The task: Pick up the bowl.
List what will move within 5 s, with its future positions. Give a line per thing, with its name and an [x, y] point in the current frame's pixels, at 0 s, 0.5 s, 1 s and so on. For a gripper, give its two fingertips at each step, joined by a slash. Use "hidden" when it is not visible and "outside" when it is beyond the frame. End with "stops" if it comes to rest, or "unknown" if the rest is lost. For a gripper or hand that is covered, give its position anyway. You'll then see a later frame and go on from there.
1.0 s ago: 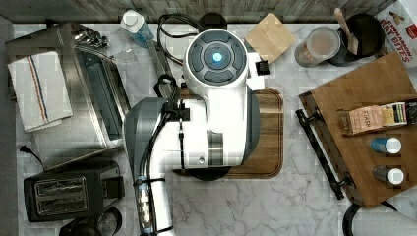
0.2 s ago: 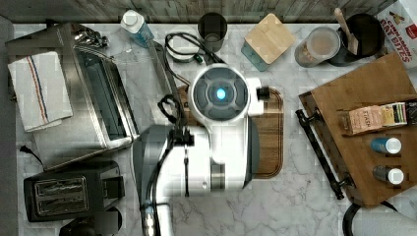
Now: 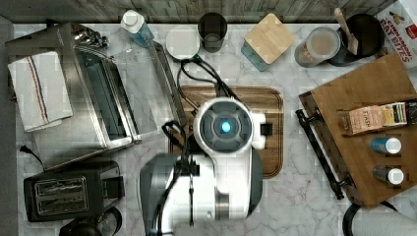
black bowl: [208, 155] [208, 155] [208, 155] [208, 155] [208, 155] [208, 155] [208, 155] [211, 154] [218, 141] [220, 121] [206, 98]
gripper: [221, 135]/[216, 129] [234, 170]/[217, 149] [237, 181]/[217, 157] [238, 190]/[219, 166] [241, 191]/[225, 168] [245, 189]/[231, 166] [242, 193]/[226, 171] [237, 187]/[229, 177] [240, 174]/[237, 169] [249, 147]/[245, 143] [244, 106]/[237, 105]

